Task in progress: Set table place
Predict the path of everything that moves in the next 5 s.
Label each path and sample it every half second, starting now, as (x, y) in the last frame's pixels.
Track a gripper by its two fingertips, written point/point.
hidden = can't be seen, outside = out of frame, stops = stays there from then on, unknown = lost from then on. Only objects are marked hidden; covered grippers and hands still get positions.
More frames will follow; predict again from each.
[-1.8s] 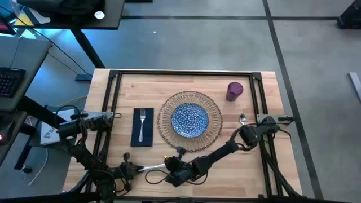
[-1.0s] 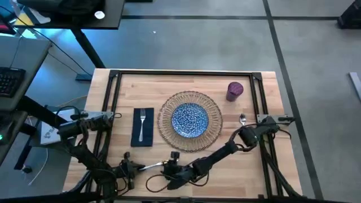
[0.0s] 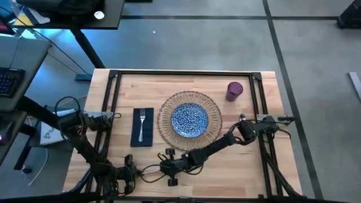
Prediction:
silver table knife: (148, 172) (149, 172) (151, 171) (152, 170) (156, 167) (157, 166) (158, 165) (158, 164) (158, 162) (177, 154) (209, 142)
left gripper: (142, 171)/(141, 174) (143, 171)/(142, 174) (147, 170)/(146, 173) (149, 169)/(148, 172) (151, 167)/(151, 169) (154, 166)/(153, 168) (156, 165)/(156, 166) (157, 164)/(157, 166) (156, 160)/(156, 165) (151, 157)/(150, 165) (145, 156)/(145, 164)
right gripper: (160, 168)/(160, 171) (160, 168)/(160, 171) (160, 168)/(160, 171) (164, 162)/(164, 172) (174, 157)/(172, 166) (168, 158)/(166, 166) (159, 160)/(159, 167) (155, 162)/(155, 167) (157, 162)/(157, 164) (177, 153)/(177, 155) (208, 142)/(210, 142)

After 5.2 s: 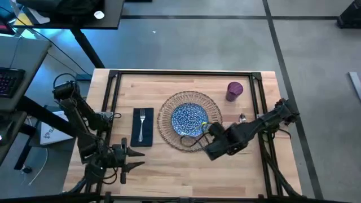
silver table knife: (216, 139) (232, 132) (228, 136) (229, 134) (232, 132) (233, 130) stops
right gripper: (215, 139)/(217, 139) (231, 131)/(234, 131) (227, 134)/(229, 134) (227, 132)/(230, 132) (231, 130)/(233, 130) (232, 128)/(234, 128) (232, 128)/(234, 128) (231, 127)/(234, 127) (230, 126)/(236, 126) (230, 127)/(237, 127) (230, 133)/(237, 132)

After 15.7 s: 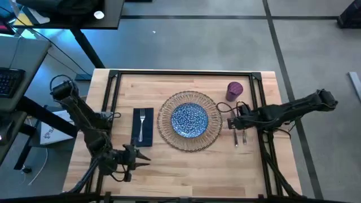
left gripper: (151, 160)/(151, 164) (156, 147)/(155, 150) (155, 131)/(154, 132) (149, 121)/(149, 123) (144, 122)/(143, 124) (138, 126)/(137, 127) (140, 122)/(139, 123) stops
right gripper: (232, 124)/(237, 124) (232, 118)/(237, 118) (236, 107)/(238, 109) (232, 102)/(233, 104) (229, 107)/(229, 108) (229, 114)/(230, 116) (228, 116)/(228, 118) stops

